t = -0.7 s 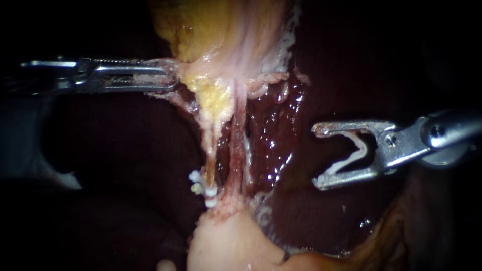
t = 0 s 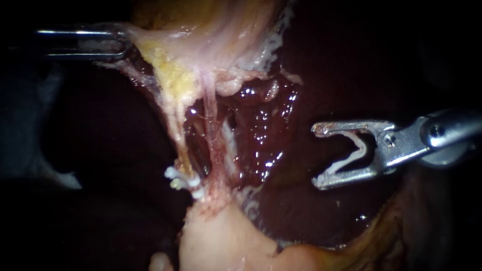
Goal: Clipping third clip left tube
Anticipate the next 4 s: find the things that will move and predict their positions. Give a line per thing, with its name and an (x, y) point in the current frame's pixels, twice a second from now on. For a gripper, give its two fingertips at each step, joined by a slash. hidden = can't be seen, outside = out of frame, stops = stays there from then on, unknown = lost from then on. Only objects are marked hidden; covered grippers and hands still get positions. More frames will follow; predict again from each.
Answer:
white surgical clip: (346, 154) (292, 153) (239, 152) (214, 151) (211, 145) (189, 148) (176, 146) (176, 143) (174, 141)
left gripper: (130, 38)/(127, 52) (134, 42)/(132, 56) (139, 45)/(137, 59) stops
right gripper: (313, 129)/(314, 183) (260, 129)/(259, 183) (207, 129)/(205, 183) (188, 130)/(178, 179) (185, 126)/(184, 172) (164, 130)/(161, 177) (150, 129)/(143, 172) (151, 126)/(139, 165) (145, 134)/(143, 150)

